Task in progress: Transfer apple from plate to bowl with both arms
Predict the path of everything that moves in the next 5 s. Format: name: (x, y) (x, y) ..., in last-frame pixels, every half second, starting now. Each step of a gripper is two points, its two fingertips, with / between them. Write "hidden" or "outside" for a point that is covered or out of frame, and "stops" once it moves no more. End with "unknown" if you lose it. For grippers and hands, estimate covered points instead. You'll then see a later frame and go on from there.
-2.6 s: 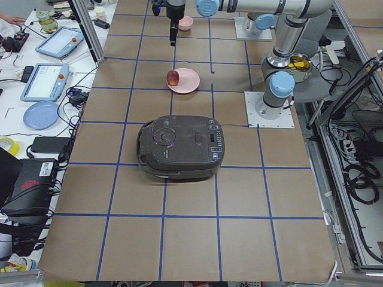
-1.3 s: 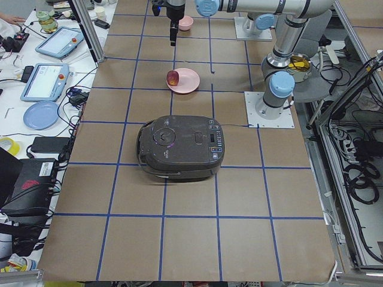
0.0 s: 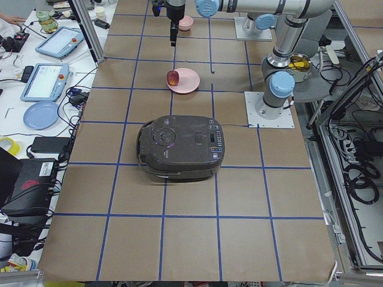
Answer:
red apple: (173, 78) (173, 78) (173, 78) (173, 78) (173, 78) (173, 78) (173, 78) (173, 78) (173, 77) (173, 75) (175, 61)
robot's left gripper: (173, 48)/(175, 36) (174, 48)/(175, 36) (174, 48)/(175, 36) (174, 48)/(175, 36) (173, 50)/(174, 38) (169, 62)/(170, 50) (172, 77)/(173, 65) (172, 82)/(173, 71) (172, 86)/(173, 76) (172, 81)/(173, 73) (174, 70)/(174, 62)
robot's right gripper: outside outside outside outside (177, 0)/outside (178, 12)/(179, 5) (184, 24)/(185, 18) (185, 23)/(185, 22) (183, 30)/(183, 29) (187, 41)/(187, 41) (183, 33)/(183, 29)

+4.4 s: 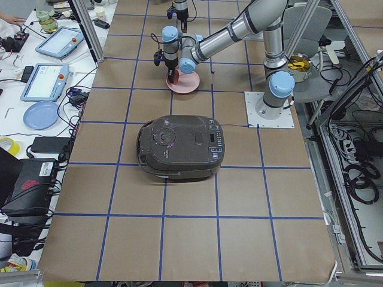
red apple: (173, 77) (175, 63) (177, 53) (180, 48) (184, 44) (186, 41) hidden hidden hidden (186, 42) (186, 42)
robot's left gripper: (172, 82)/(173, 74) (173, 71)/(174, 63) (176, 58)/(176, 49) (180, 43)/(179, 34) (184, 46)/(183, 37) (184, 47)/(183, 36) (179, 47)/(178, 35) (172, 64)/(172, 51) (167, 54)/(168, 42) (173, 42)/(174, 29) (174, 43)/(176, 31)
robot's right gripper: (187, 40)/(187, 40) (184, 36)/(184, 33) (179, 9)/(181, 0) outside outside outside outside outside stops

